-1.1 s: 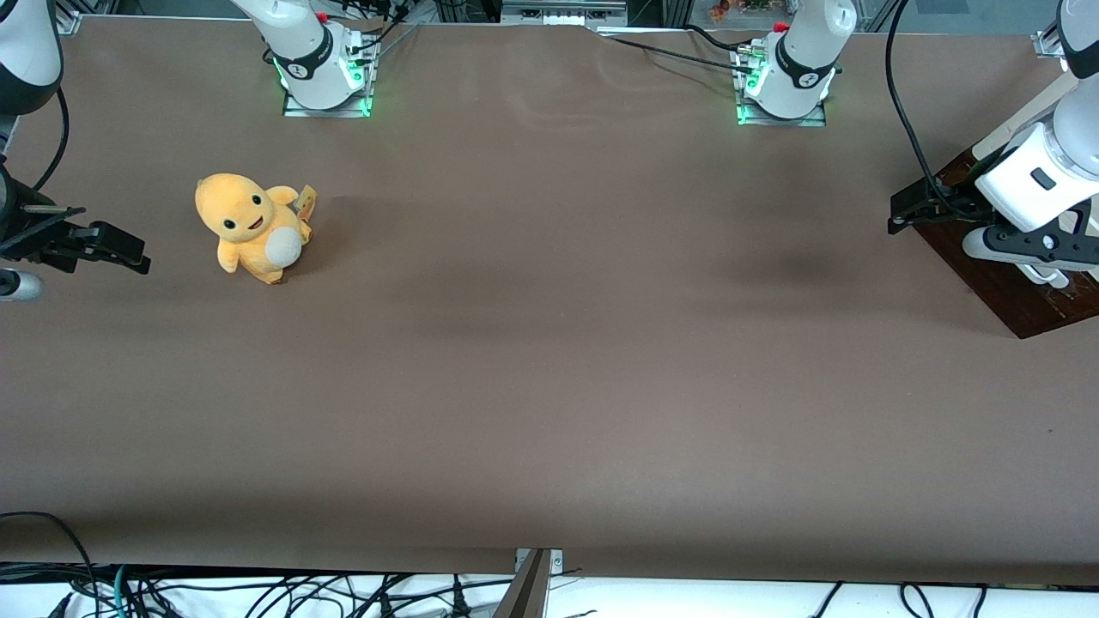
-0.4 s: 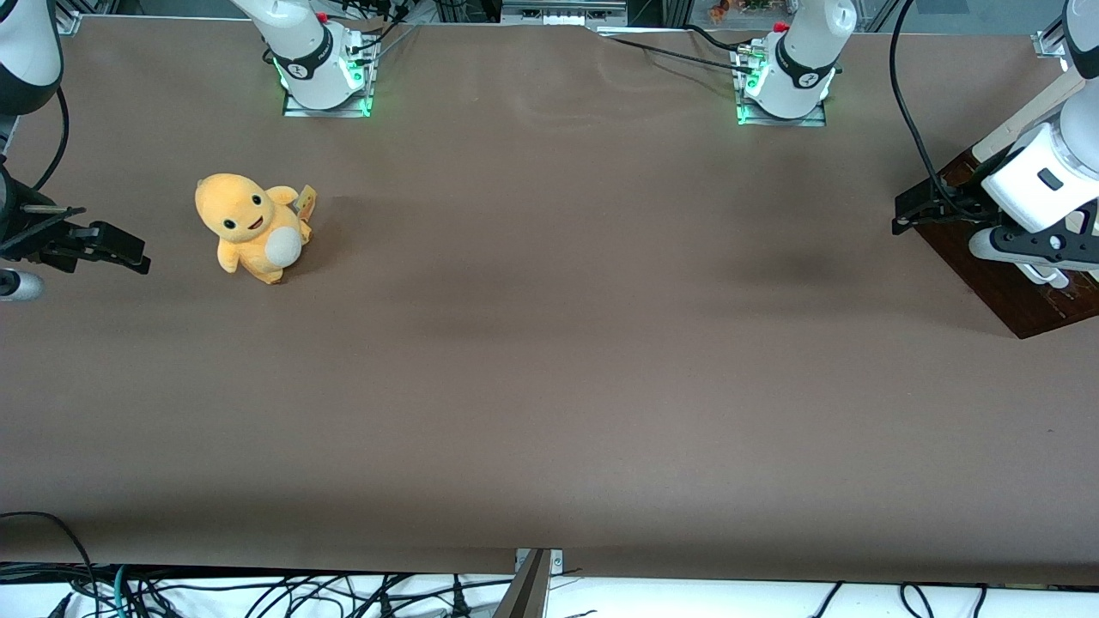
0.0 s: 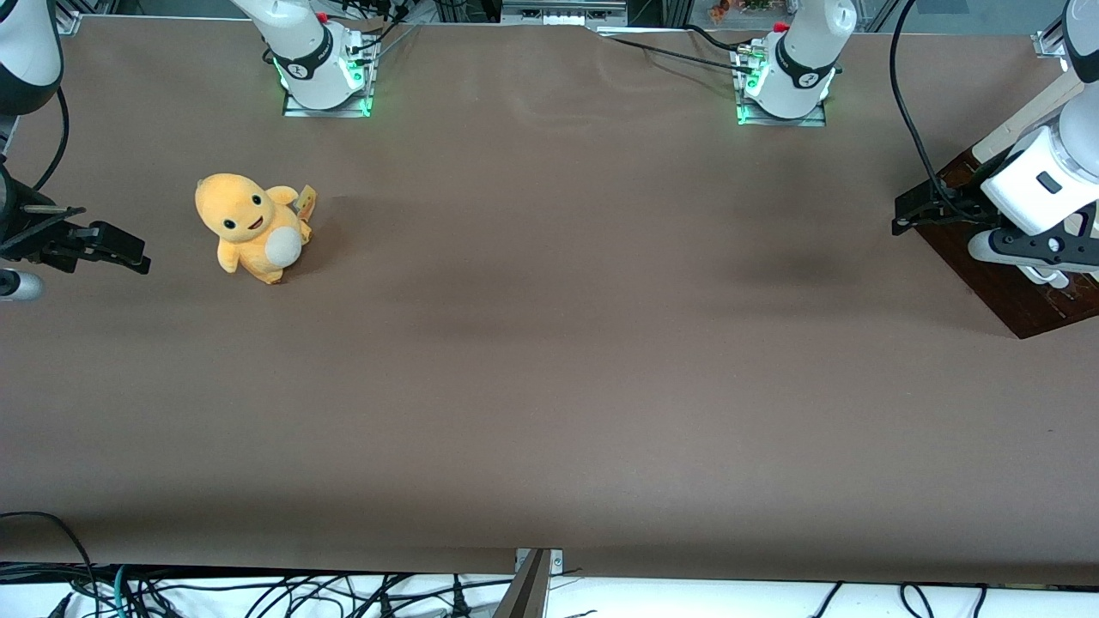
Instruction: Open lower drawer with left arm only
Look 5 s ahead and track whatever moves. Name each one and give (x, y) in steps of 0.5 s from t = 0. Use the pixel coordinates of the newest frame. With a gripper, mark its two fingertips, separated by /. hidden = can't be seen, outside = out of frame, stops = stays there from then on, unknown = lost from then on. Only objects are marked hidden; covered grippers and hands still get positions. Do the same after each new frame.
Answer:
gripper: (895, 229)/(962, 237) (884, 233)/(949, 241) (906, 238)/(976, 243) (951, 248)/(1024, 241) (927, 266)/(981, 246) (965, 264)/(1011, 248) (986, 258)/(1023, 245) (999, 249)/(1025, 240) (1006, 243)/(1022, 235) (1009, 242)/(1017, 238) (998, 250)/(1006, 246)

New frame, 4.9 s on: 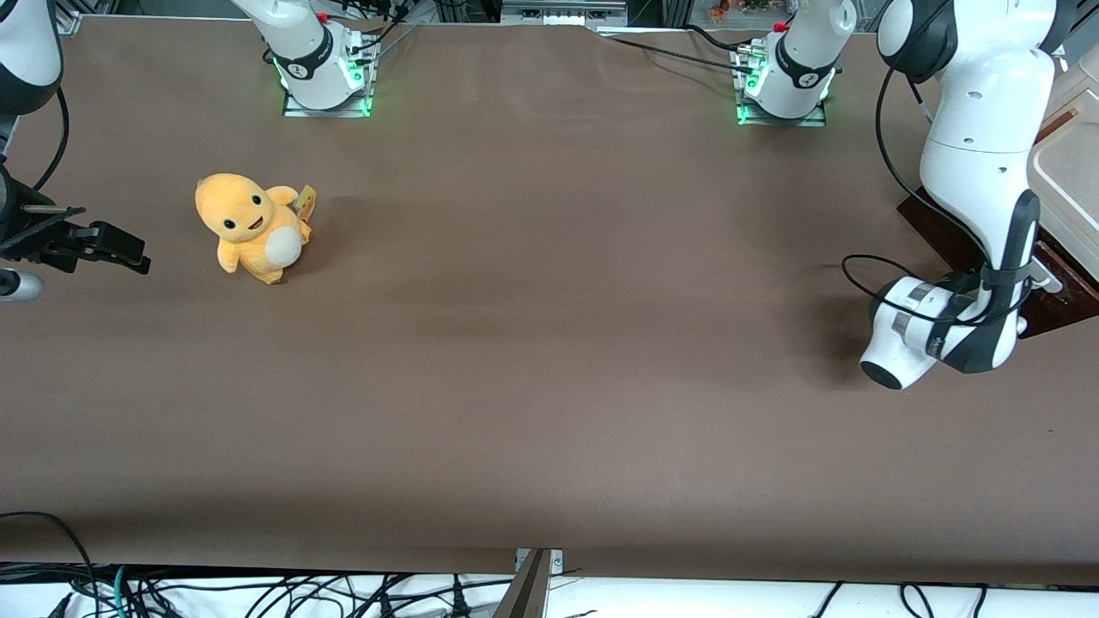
dark wooden drawer with white handle: (1047, 227) (1026, 242) (1018, 247) stops
gripper: (1003, 246)/(1011, 242) (981, 261)/(988, 257) (973, 268)/(980, 265) (966, 271)/(982, 263) (949, 288)/(990, 268) (943, 299)/(1000, 284) (890, 295)/(954, 279) (891, 286)/(955, 278) (890, 262)/(958, 268) (894, 239)/(961, 244) (889, 224)/(955, 227)

